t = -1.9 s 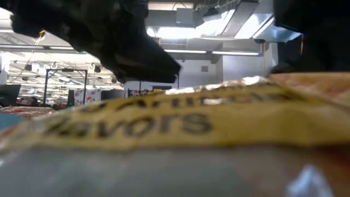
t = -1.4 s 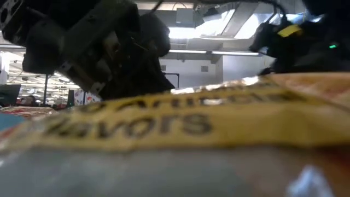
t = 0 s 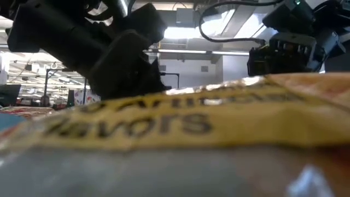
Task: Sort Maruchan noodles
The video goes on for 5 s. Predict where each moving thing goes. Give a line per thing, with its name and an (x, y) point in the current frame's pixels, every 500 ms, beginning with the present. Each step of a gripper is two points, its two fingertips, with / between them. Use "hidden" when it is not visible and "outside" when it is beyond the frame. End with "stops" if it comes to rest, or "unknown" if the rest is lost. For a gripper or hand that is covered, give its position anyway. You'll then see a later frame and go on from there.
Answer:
yellow Maruchan ramen packet: hidden hidden hidden hidden hidden (220, 85) (194, 54) (188, 71) (191, 85) (195, 95) (197, 99)
robot's left gripper: (185, 115)/(191, 117) (187, 133)/(193, 137) (187, 133)/(193, 137) (187, 134)/(193, 137) (195, 124)/(202, 126) (175, 114)/(177, 116) (142, 122)/(137, 125) (143, 124)/(138, 128) (150, 131)/(146, 133) stops
robot's right gripper: (257, 106)/(259, 125) (251, 110)/(255, 134) (243, 118)/(251, 143) (215, 90)/(219, 122) (215, 103)/(218, 125) (222, 94)/(221, 103) (184, 49)/(184, 52) (180, 75)/(180, 76) (184, 92)/(182, 93) (191, 111)/(189, 112) (187, 107)/(183, 109)

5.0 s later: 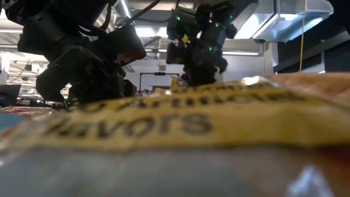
yellow Maruchan ramen packet: (197, 99) (197, 100) (197, 100) (197, 100) (191, 101) (185, 102) stops
robot's left gripper: (151, 132)/(147, 134) (151, 131)/(147, 133) (137, 107)/(139, 108) (147, 115)/(152, 118) (150, 110)/(156, 112) (144, 114)/(150, 116) (133, 89)/(137, 88) (132, 85)/(135, 85) (133, 84)/(136, 83) (137, 68)/(133, 60) (132, 85)/(124, 70)
robot's right gripper: (187, 107)/(183, 109) (209, 75)/(202, 81) (240, 97)/(235, 99) (229, 121)/(227, 118) (217, 120)/(217, 118) (221, 115)/(220, 113) (197, 59)/(197, 63) (171, 79)/(172, 79) (172, 73)/(172, 74) (273, 21)/(268, 25) outside

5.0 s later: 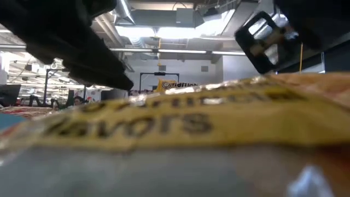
blue-edged beef ramen packet: (191, 143) (206, 138) (221, 133) (227, 131) (233, 128) (230, 110) (231, 111) (231, 111) (228, 109) (222, 98) (218, 51)
robot's left gripper: (132, 85)/(124, 70) (131, 87)/(124, 70) (139, 88)/(134, 73) (178, 61)/(180, 41) (205, 135)/(216, 135) (197, 149)/(206, 152) (198, 147)/(207, 150) (199, 146)/(208, 149) (198, 147)/(206, 150) (181, 143)/(183, 147) (133, 98)/(119, 89)
robot's right gripper: outside outside (229, 122)/(226, 122) (247, 98)/(245, 98) (225, 99)/(225, 107) (222, 90)/(224, 111) (218, 64)/(220, 95) (206, 79)/(213, 108) (205, 106)/(208, 117) (208, 92)/(208, 97) (209, 36)/(208, 42)

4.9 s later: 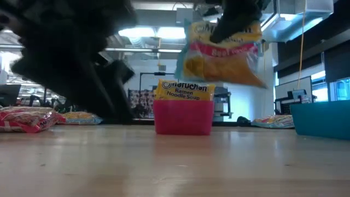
blue-edged beef ramen packet: (221, 53) (203, 47) (193, 59) (186, 73) (184, 89) hidden hidden hidden hidden hidden hidden
robot's left gripper: (132, 120)/(115, 117) (140, 75)/(136, 67) (150, 85)/(151, 82) (152, 88)/(154, 85) stops
robot's right gripper: (212, 43)/(211, 49) (198, 41)/(198, 44) (191, 53)/(191, 53) (180, 70)/(181, 71) (180, 89)/(180, 89) (182, 99)/(182, 99) (182, 103)/(182, 103) (183, 109)/(183, 109) (180, 106)/(180, 104) (180, 103)/(181, 99) (181, 103)/(182, 99)

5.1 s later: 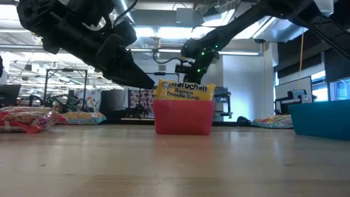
blue-edged beef ramen packet: (80, 118) (80, 118) (80, 118) (80, 118) (80, 118) (80, 118) (95, 119) (102, 120) (99, 123) (109, 127) (180, 131)
robot's left gripper: (153, 87)/(154, 85) (153, 87)/(155, 84) (131, 85)/(135, 82) (99, 86)/(106, 88) (80, 104)/(87, 108) (82, 109)/(88, 113) (95, 116)/(99, 119) (99, 119)/(103, 122) (91, 123)/(92, 125) (102, 121)/(96, 118) (178, 115)/(178, 111)
robot's right gripper: (181, 99)/(181, 96) (187, 81)/(188, 81) (202, 72)/(203, 74) (215, 77)/(212, 79) (221, 86)/(215, 87) (220, 84)/(213, 86) (220, 84)/(214, 86) (224, 87)/(218, 89) (242, 83)/(233, 89) (268, 70)/(255, 84) (242, 88)/(238, 108)

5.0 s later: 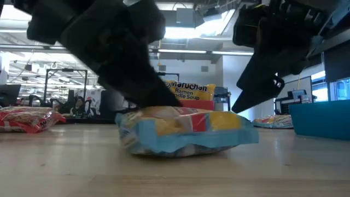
blue-edged beef ramen packet: (186, 131) (186, 131) (206, 128) (208, 118) (208, 107) (207, 95) (202, 81) (197, 67) (192, 72) (189, 86) hidden
robot's left gripper: (180, 113)/(181, 109) (130, 100)/(127, 96) (137, 151)/(137, 159) (146, 147)/(148, 154) (143, 140)/(142, 144) (97, 105)/(80, 100) (123, 106)/(117, 99) (139, 103)/(140, 101) (143, 104)/(145, 103) stops
robot's right gripper: (240, 87)/(236, 108) (208, 99)/(217, 127) (193, 103)/(206, 138) (179, 95)/(190, 135) (185, 110)/(187, 123) (197, 62)/(195, 69) (201, 26)/(201, 29) (196, 49)/(196, 49) (188, 75)/(187, 74) (188, 99)/(187, 98) (188, 108)/(187, 107)

